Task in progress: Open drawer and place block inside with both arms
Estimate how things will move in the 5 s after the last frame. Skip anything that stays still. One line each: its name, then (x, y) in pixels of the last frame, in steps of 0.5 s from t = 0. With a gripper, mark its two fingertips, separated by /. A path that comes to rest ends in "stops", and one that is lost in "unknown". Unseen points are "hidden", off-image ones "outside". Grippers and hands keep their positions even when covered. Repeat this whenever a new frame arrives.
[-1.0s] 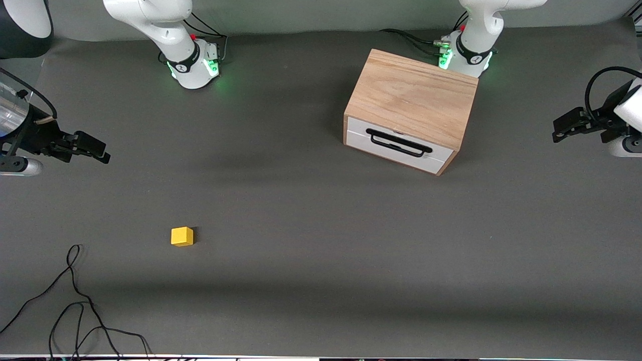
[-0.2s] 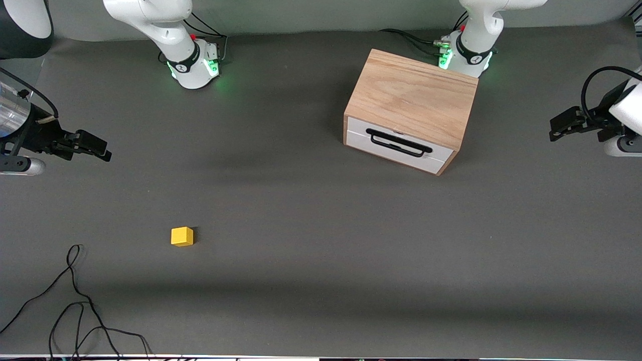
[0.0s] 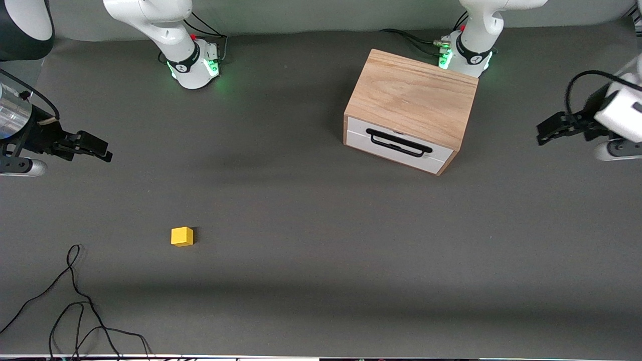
white-fronted wooden drawer: (407, 120) (407, 120) (407, 120) (407, 120) (407, 120) (407, 120) (407, 120) (407, 121) (404, 128) (400, 139) (396, 150)
robot's left gripper: (539, 142)/(582, 137) (460, 151)/(488, 125) (408, 152)/(420, 118) (399, 164)/(408, 132) (396, 181)/(405, 153) (395, 179)/(402, 151) (392, 176)/(399, 148) (391, 176)/(398, 149) (388, 185)/(395, 158) (383, 200)/(390, 172) (375, 215)/(384, 188)
robot's right gripper: (75, 158)/(110, 159) (79, 161)/(113, 162) (89, 172)/(122, 173) (108, 190)/(140, 191) (109, 191)/(141, 192) (108, 193)/(140, 194) (113, 202)/(144, 203) (141, 232)/(169, 233) (163, 242)/(190, 242) (168, 236)/(194, 235) (174, 235)/(191, 235)

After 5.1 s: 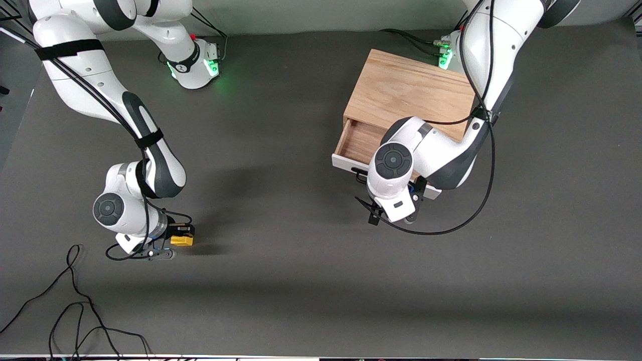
yellow block: (182, 237) (166, 228) (151, 219) (165, 202) (254, 169) (342, 153) (352, 153) (362, 153) (366, 153) (367, 161) (367, 162)
white-fronted wooden drawer: (395, 151) (393, 156) (391, 161) stops
robot's left gripper: (375, 217)/(384, 190) (367, 231)/(376, 204) (377, 253)/(388, 224) (451, 232)/(471, 202) (525, 194)/(558, 173) (555, 169)/(595, 159) (551, 151)/(593, 145) (547, 157)/(589, 153) stops
robot's right gripper: (175, 236)/(190, 235) (171, 237)/(186, 237) (139, 228)/(157, 228) (153, 199)/(173, 202) (245, 161)/(264, 166) (339, 149)/(359, 151) (353, 160)/(370, 163) (353, 156)/(370, 160) (359, 152)/(375, 157) (354, 149)/(382, 156) (333, 154)/(362, 165)

